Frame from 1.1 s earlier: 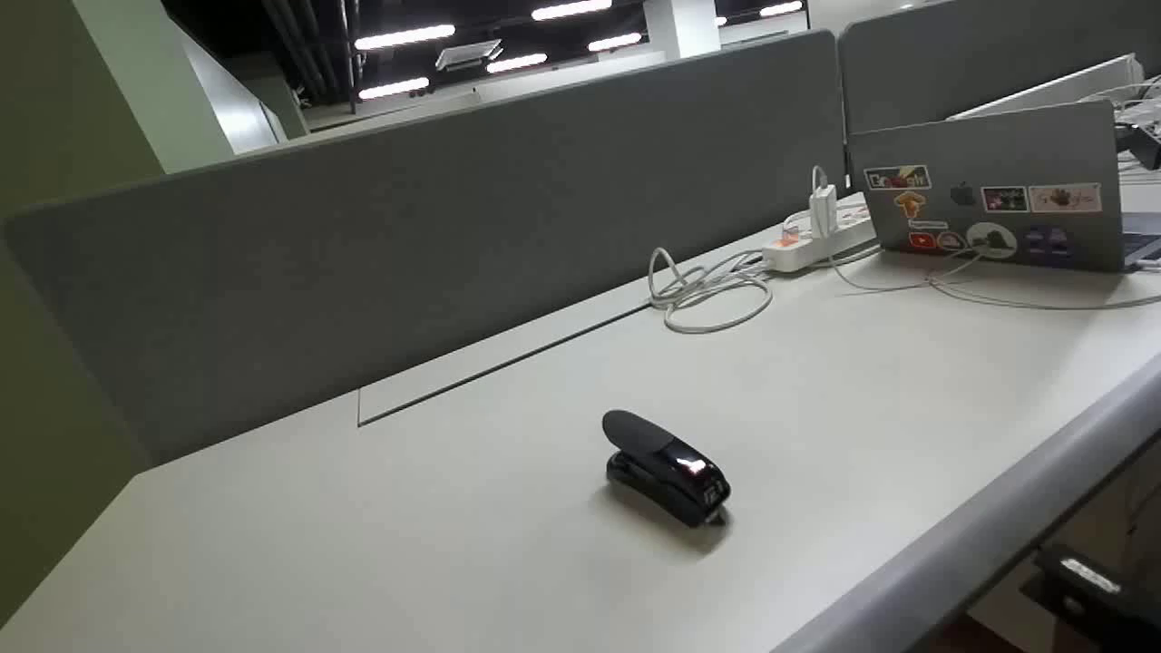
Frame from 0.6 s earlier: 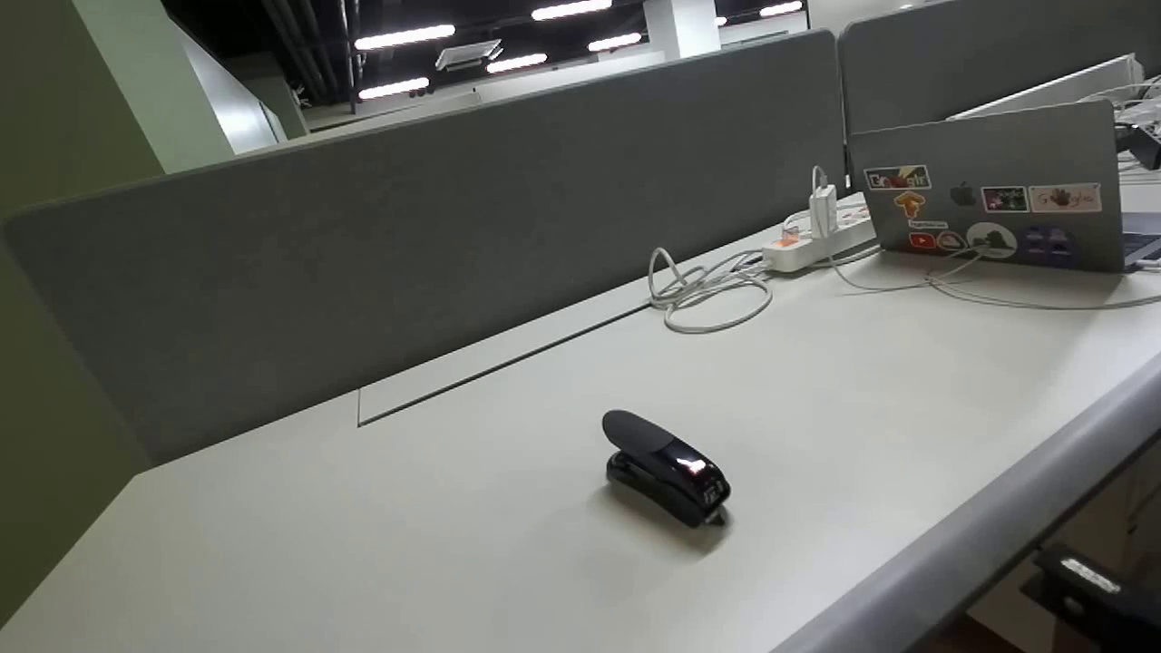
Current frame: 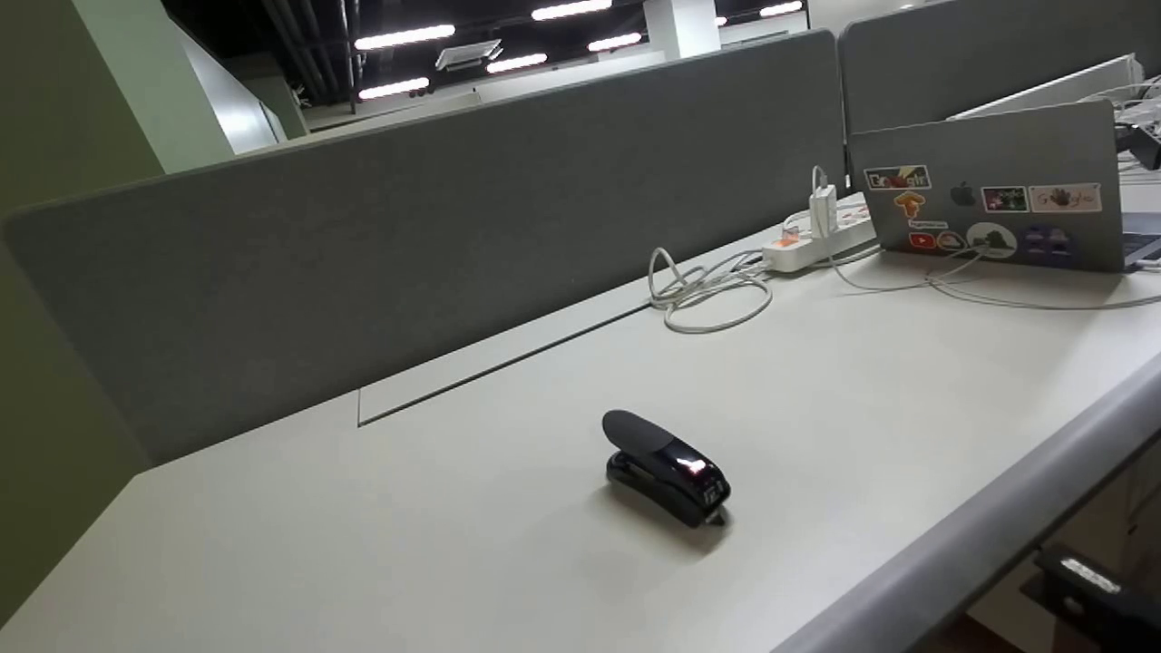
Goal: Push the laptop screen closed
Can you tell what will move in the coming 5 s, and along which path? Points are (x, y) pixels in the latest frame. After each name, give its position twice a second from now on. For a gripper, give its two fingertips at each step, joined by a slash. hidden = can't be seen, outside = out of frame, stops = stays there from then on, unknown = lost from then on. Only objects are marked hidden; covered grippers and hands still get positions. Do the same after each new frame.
black robot gripper: outside outside (840, 33)/(905, 12) (858, 70)/(922, 46) (874, 111)/(931, 85) (896, 130)/(952, 103) (918, 150)/(973, 120) (938, 162)/(993, 132) (948, 149)/(1007, 118) (980, 150)/(1048, 123) (1015, 154)/(1093, 132)

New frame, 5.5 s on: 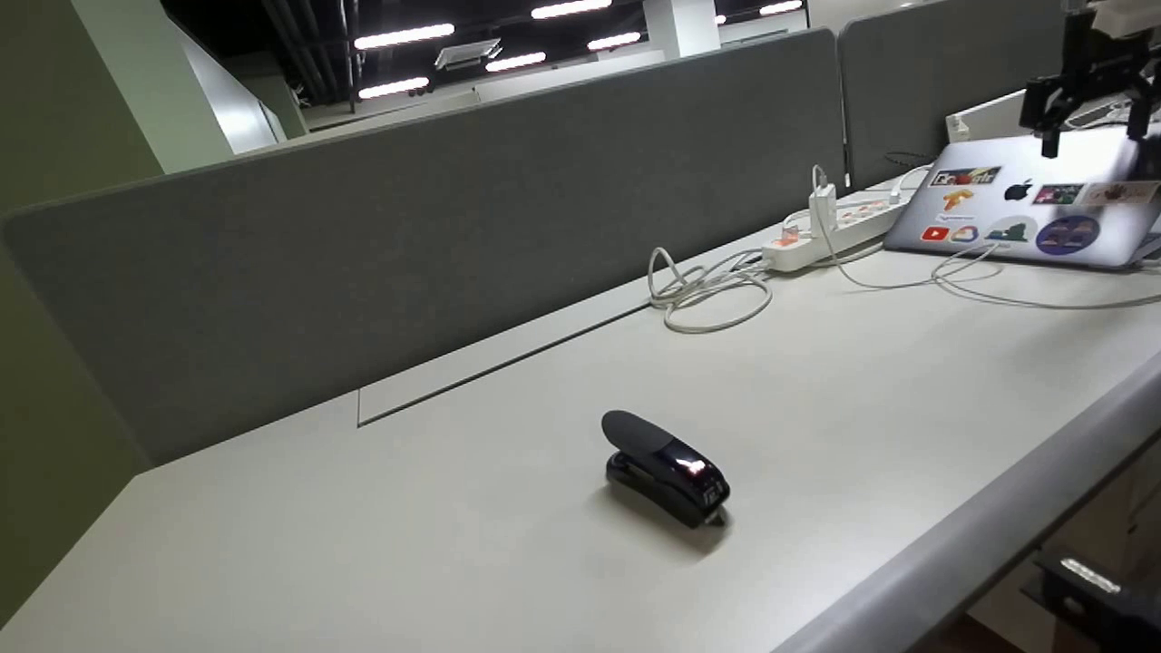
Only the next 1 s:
black robot gripper: (1048, 158)/(1136, 140) (1061, 174)/(1146, 158) (1074, 190)/(1157, 176)

